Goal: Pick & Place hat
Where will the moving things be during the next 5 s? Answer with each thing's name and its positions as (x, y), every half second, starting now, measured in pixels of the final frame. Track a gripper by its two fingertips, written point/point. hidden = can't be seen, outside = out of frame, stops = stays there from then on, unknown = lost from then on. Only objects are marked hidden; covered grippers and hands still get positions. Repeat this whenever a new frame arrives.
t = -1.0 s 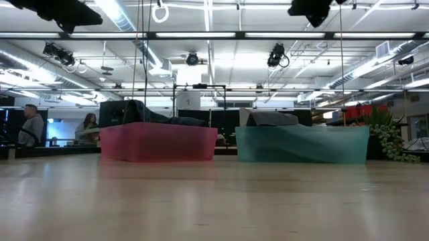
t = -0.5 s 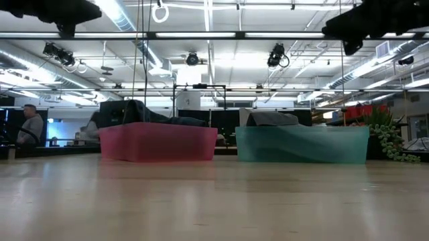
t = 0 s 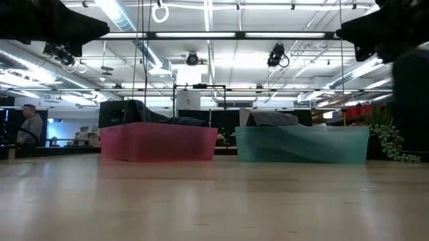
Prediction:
robot's left gripper: (109, 30)/(107, 27) (110, 38)/(107, 35) (109, 49)/(107, 47) (106, 65)/(104, 63) stops
robot's right gripper: (341, 28)/(335, 34) (340, 49)/(335, 54) (336, 66)/(332, 70) (336, 66)/(332, 71) (343, 89)/(339, 93) stops

